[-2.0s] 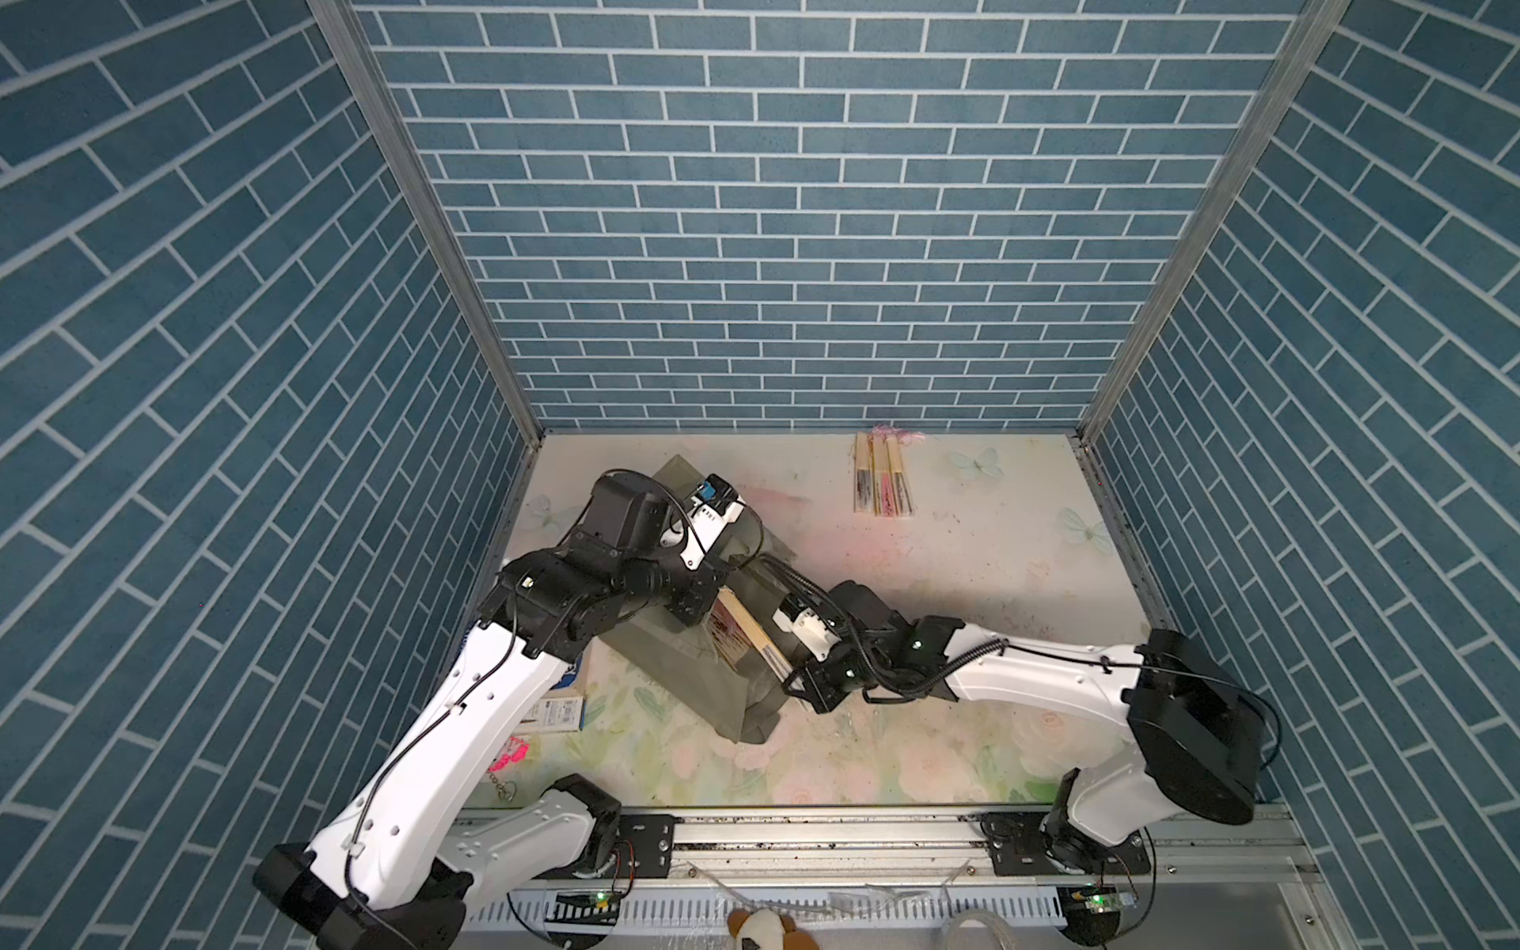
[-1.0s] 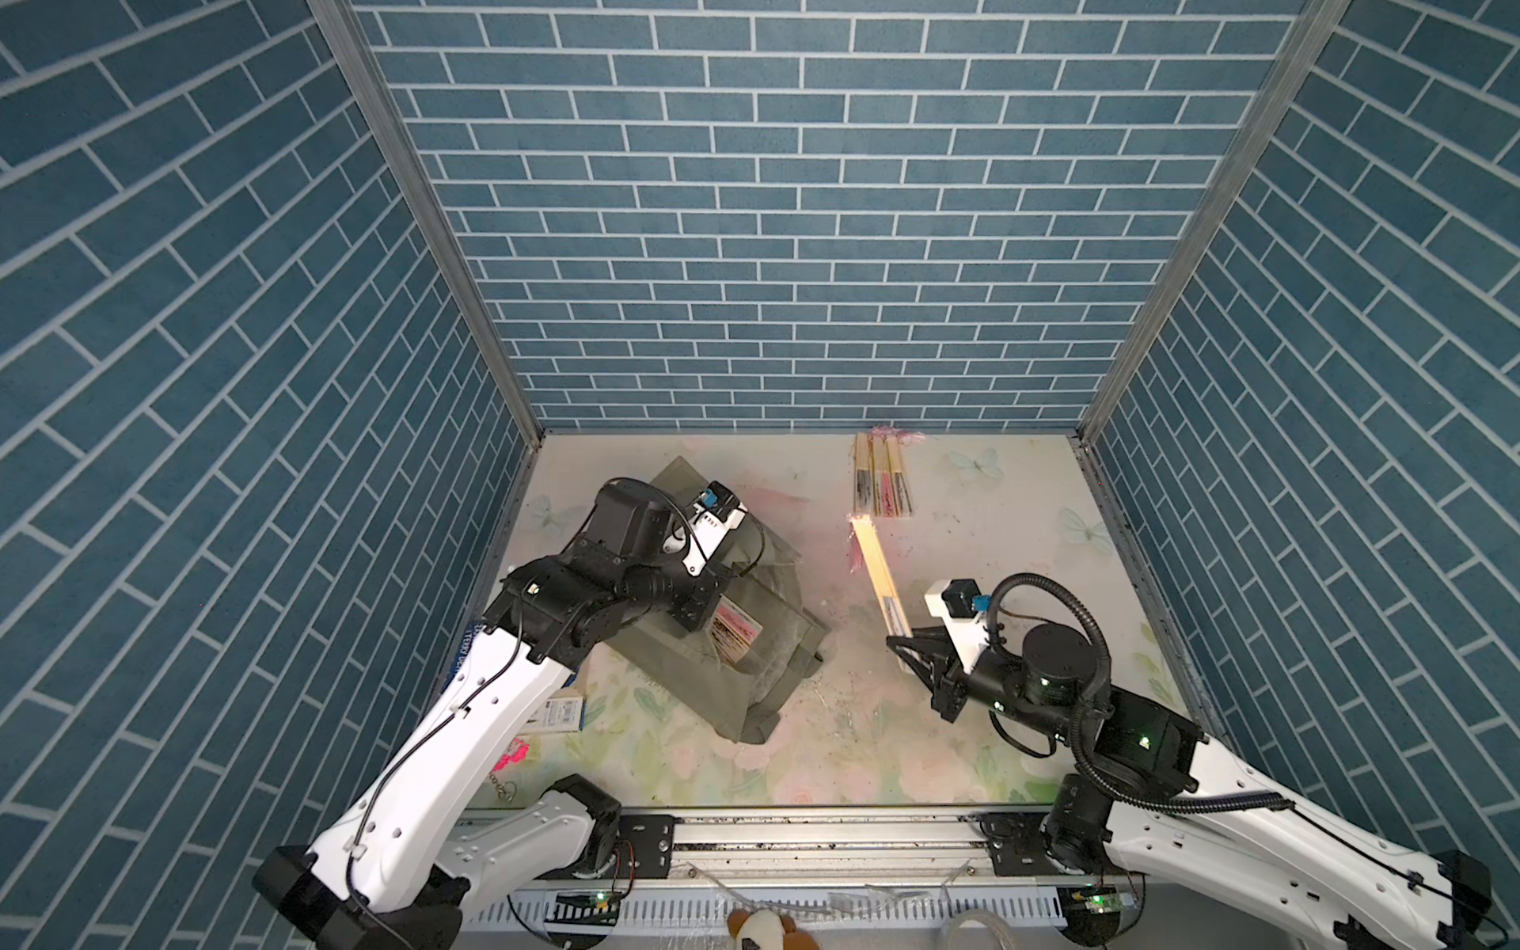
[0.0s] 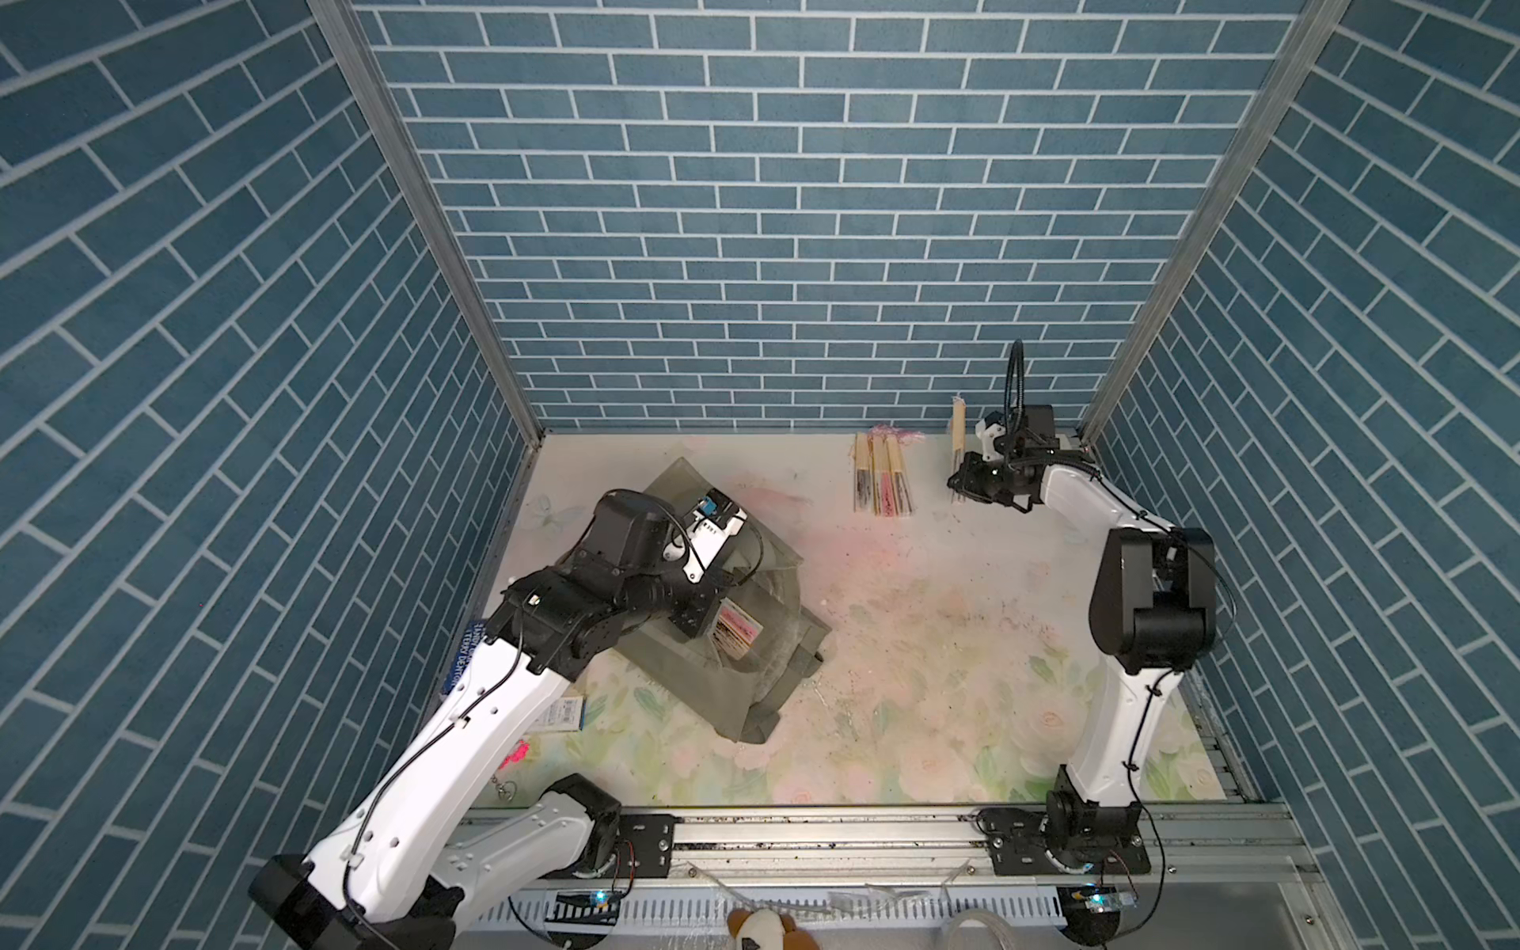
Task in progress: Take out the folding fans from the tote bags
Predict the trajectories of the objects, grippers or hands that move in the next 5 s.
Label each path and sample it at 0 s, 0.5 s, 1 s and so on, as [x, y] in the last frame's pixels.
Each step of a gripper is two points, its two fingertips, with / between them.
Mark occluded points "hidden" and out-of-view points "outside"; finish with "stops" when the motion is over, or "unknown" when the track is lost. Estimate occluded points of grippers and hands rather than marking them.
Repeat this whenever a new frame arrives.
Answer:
beige bamboo folding fan: [957, 439] [921, 461] [914, 473] stops
robot's right gripper: [947, 483]/[951, 484] [920, 492]/[923, 493] [911, 500]/[914, 501] [908, 500]/[910, 502] [907, 496]/[918, 502] [932, 484]/[941, 489] [917, 533]/[923, 535] [875, 635]/[880, 633] [813, 675]/[814, 675] [783, 688]/[783, 688] [750, 652]/[751, 651]

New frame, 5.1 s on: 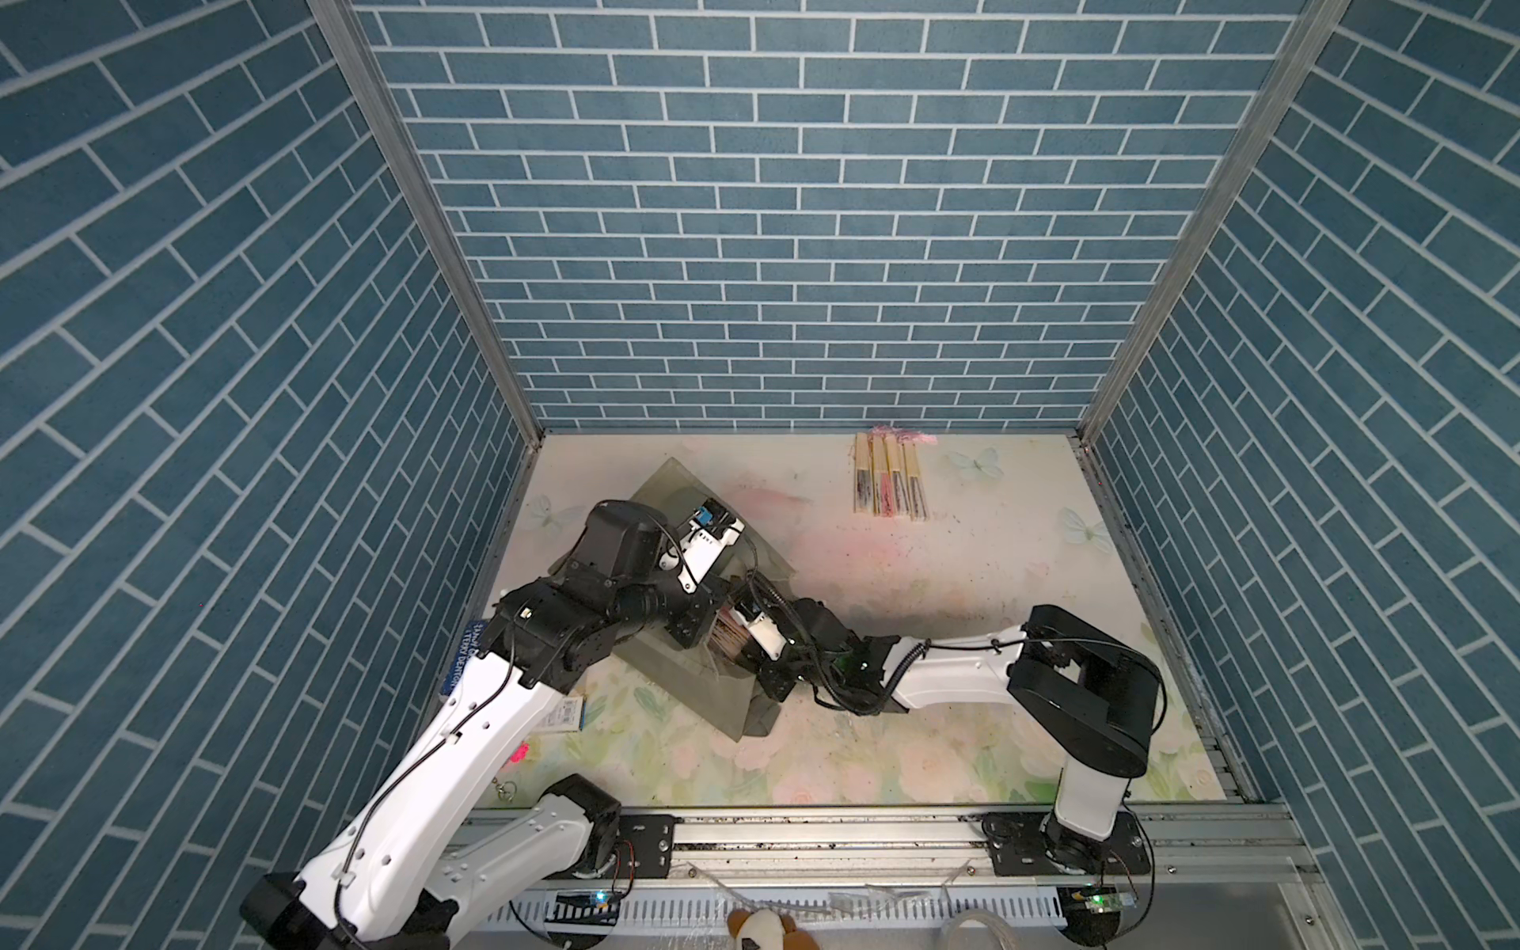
robot's right gripper: [744, 652]/[745, 651] [733, 670]/[736, 665] [696, 655]/[709, 644] [676, 656]/[695, 645] [678, 655]/[698, 646] [681, 666]/[701, 660] [695, 679]/[716, 675] [689, 682]/[706, 681] [684, 673]/[699, 673] [676, 670]/[688, 671] [667, 671]/[677, 672]

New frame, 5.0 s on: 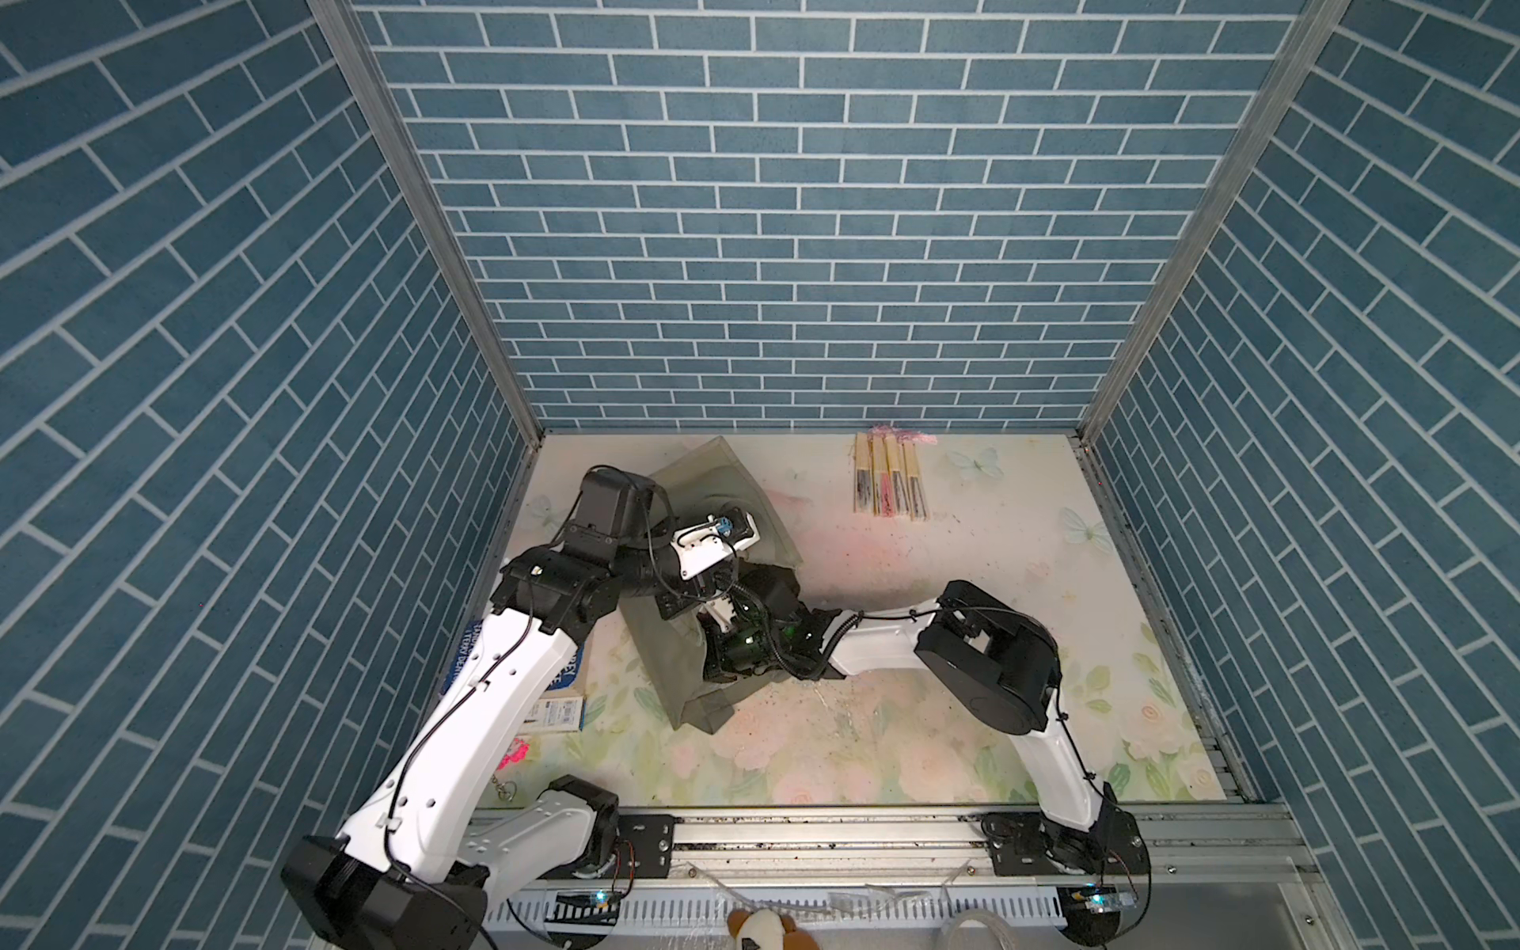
pink bamboo folding fan: hidden hidden hidden [751, 658] [780, 657] [807, 647] [806, 630] [819, 552] [843, 430] [910, 425] [976, 432]
robot's right gripper: [667, 670]/[677, 672] [667, 679]/[671, 680] [701, 681]/[704, 681] [766, 702]/[769, 700] [823, 713]/[826, 709] [857, 707]/[859, 702] [849, 696]/[850, 690] [833, 604]/[836, 599] [865, 494]/[869, 491] [942, 443]/[946, 443] [971, 472]/[975, 473]

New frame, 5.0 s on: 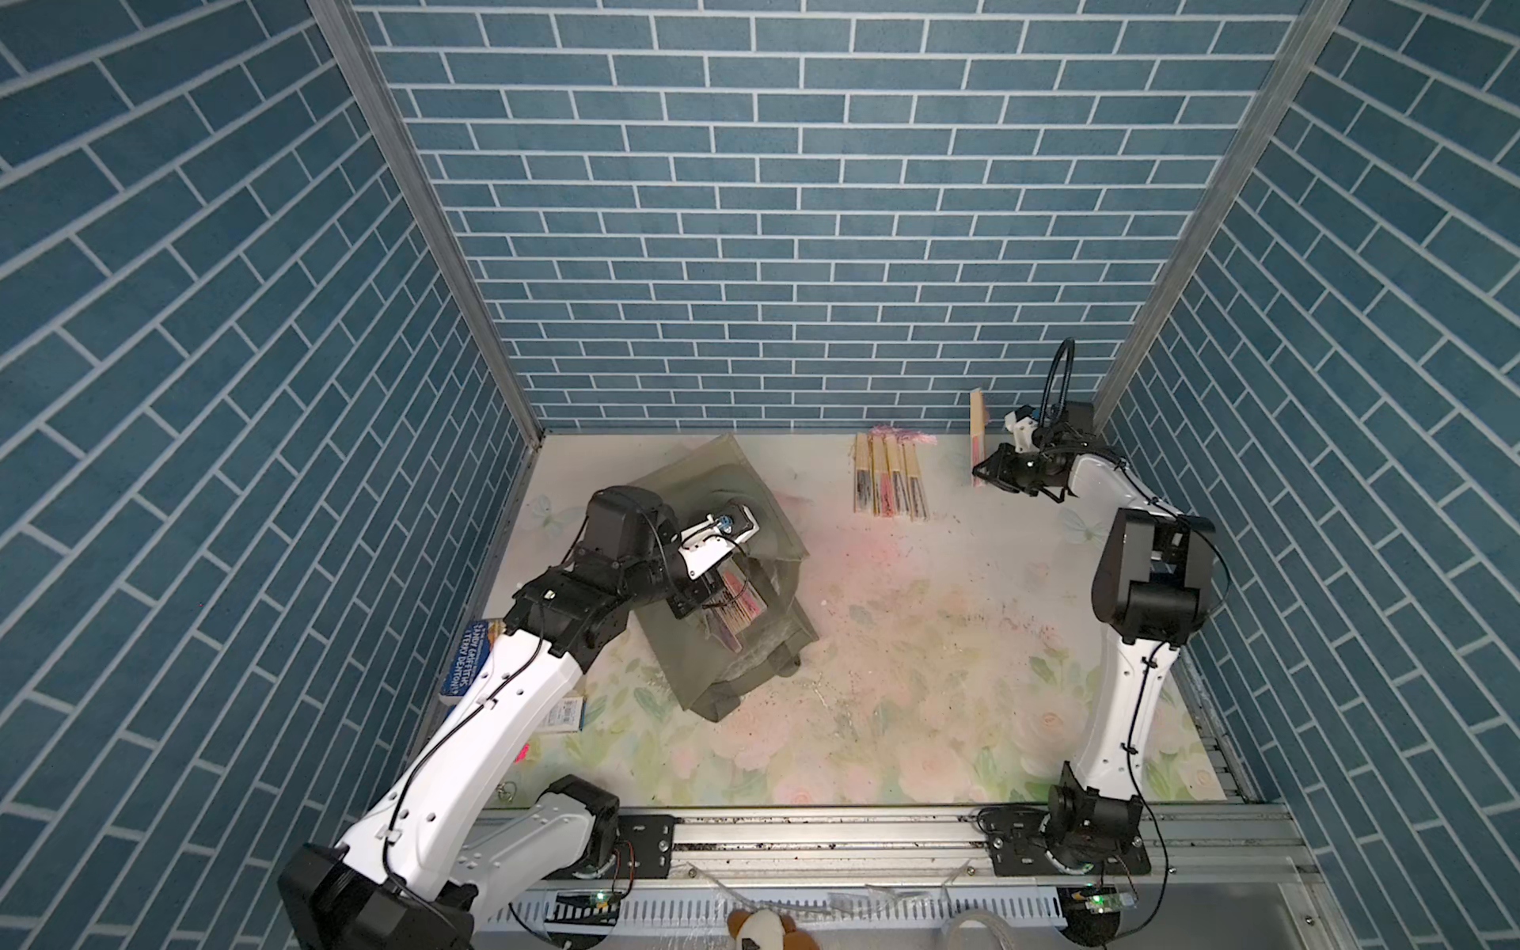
pink bamboo folding fan: [976, 432] [948, 469] [929, 473] [930, 475] [939, 475] stops
robot's right gripper: [971, 471]/[975, 473] [949, 501]/[952, 503] [933, 507]/[936, 510] [934, 507]/[937, 509] [940, 507]/[943, 509] [946, 507]/[949, 509] [954, 506]/[972, 515] [953, 501]/[966, 507] [901, 584]/[911, 584] [835, 642]/[838, 639] [761, 663]/[762, 662]

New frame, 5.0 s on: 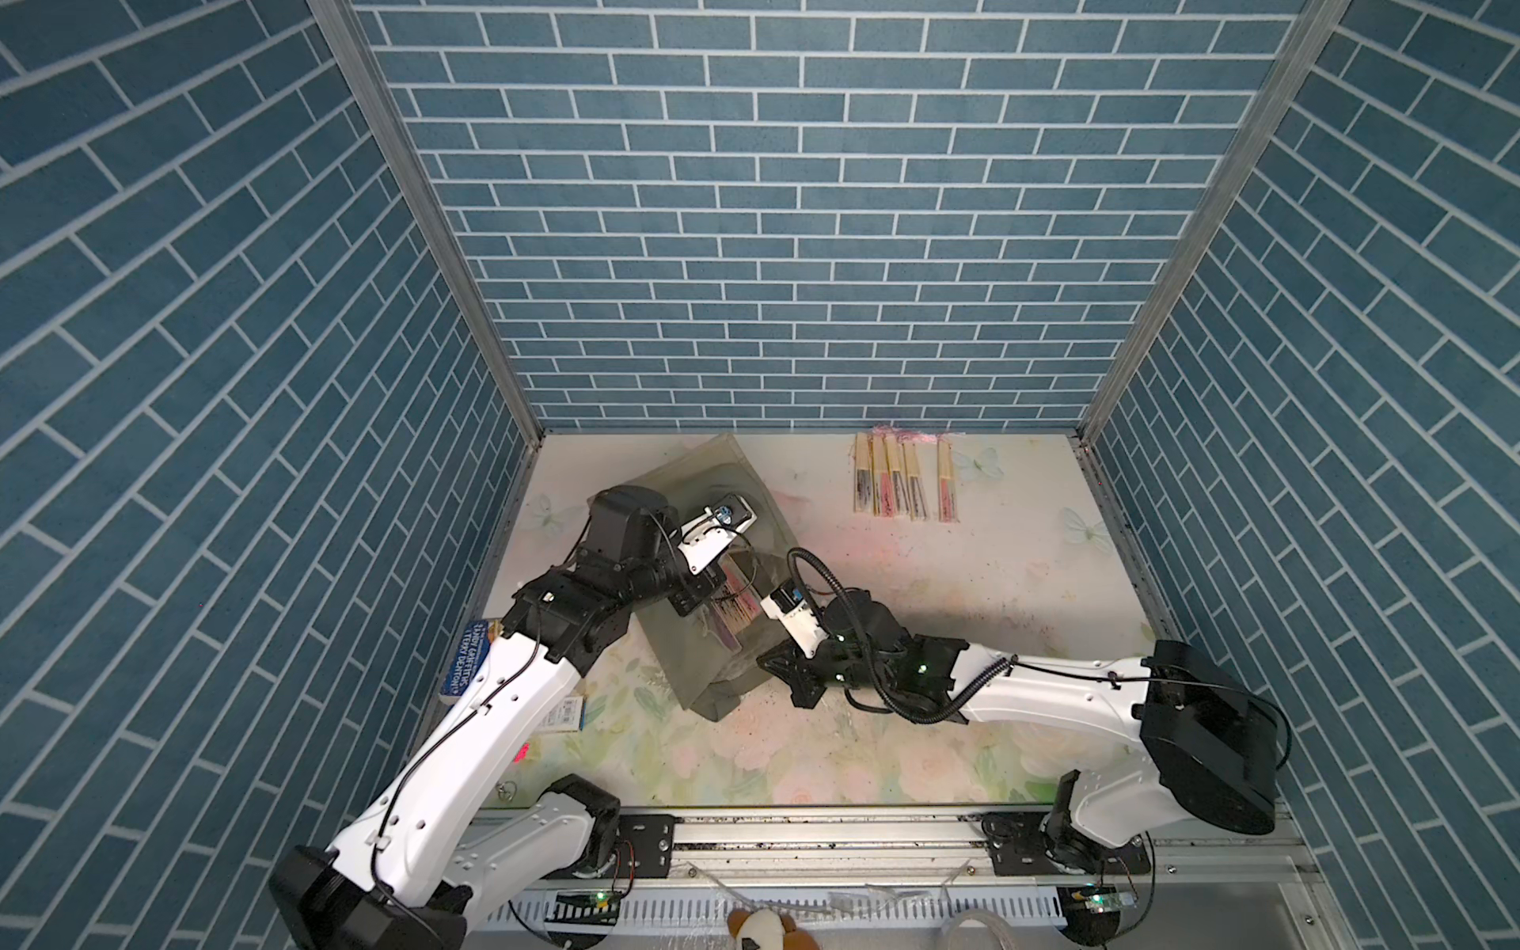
olive green tote bag: [710, 579] [708, 578] [703, 577] [688, 573] [674, 570] stops
robot's right gripper: [760, 660]/[761, 660] [752, 661]/[753, 661] [737, 649]/[738, 648] [721, 640]/[728, 634] [717, 644]/[726, 635] [704, 645]/[716, 635] [706, 641]/[721, 631] [697, 631]/[714, 619] [697, 639]/[710, 628] [731, 653]/[740, 639] [696, 613]/[709, 593]

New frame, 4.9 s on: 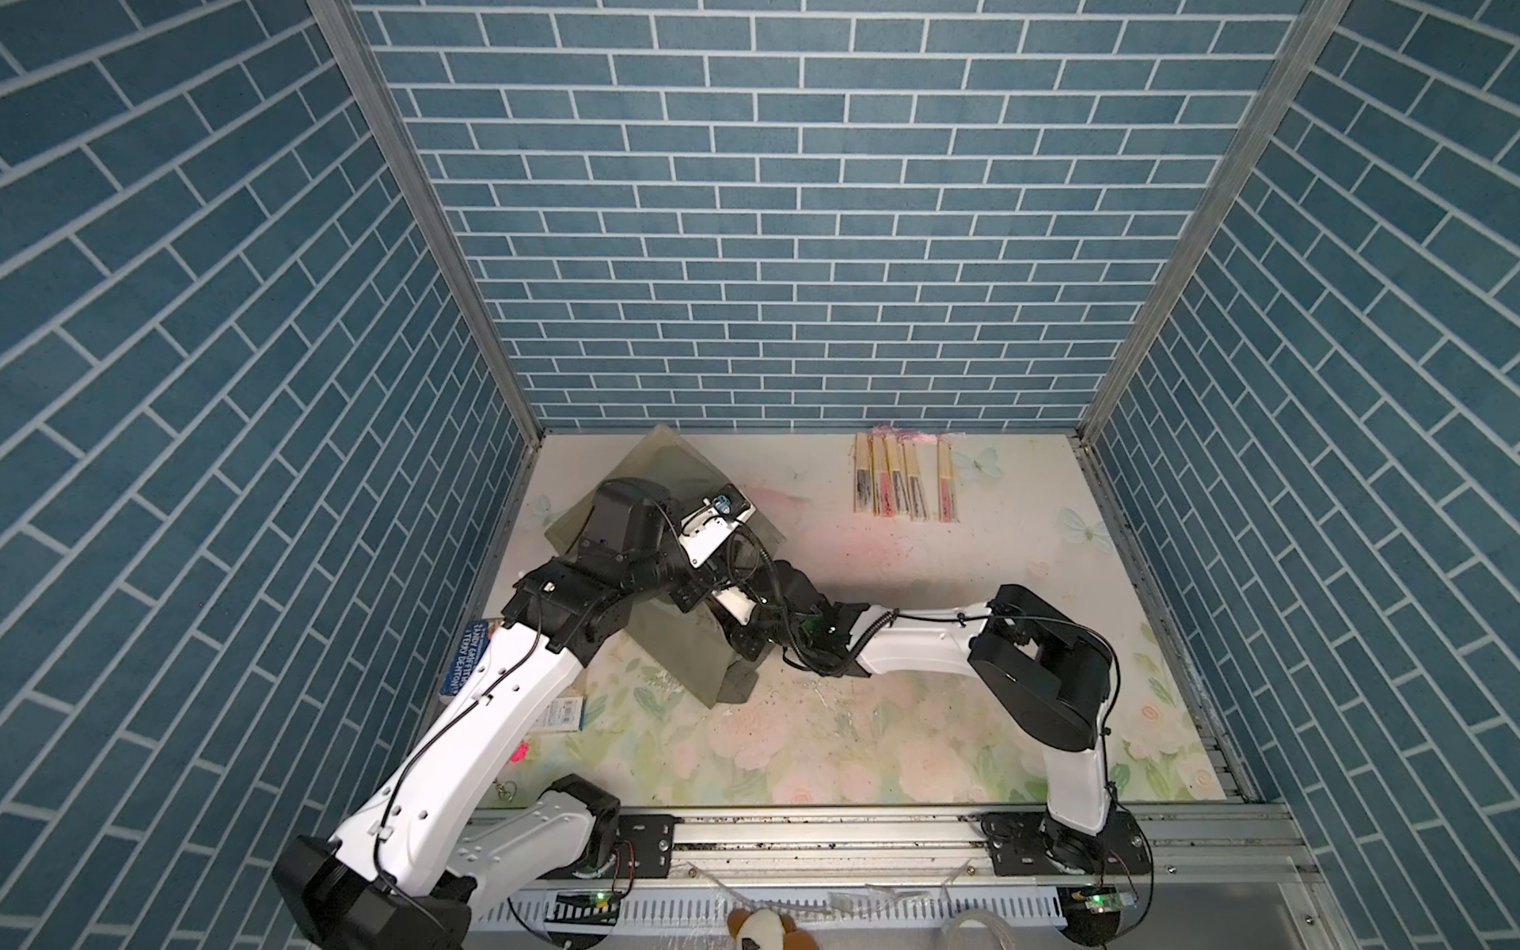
robot's right gripper: [708, 620]/[721, 600] [714, 657]/[723, 633] [765, 611]/[780, 589] [749, 633]/[764, 609] [718, 627]/[728, 608] [715, 631]/[728, 615] [712, 652]/[724, 640] [718, 660]/[730, 650] stops

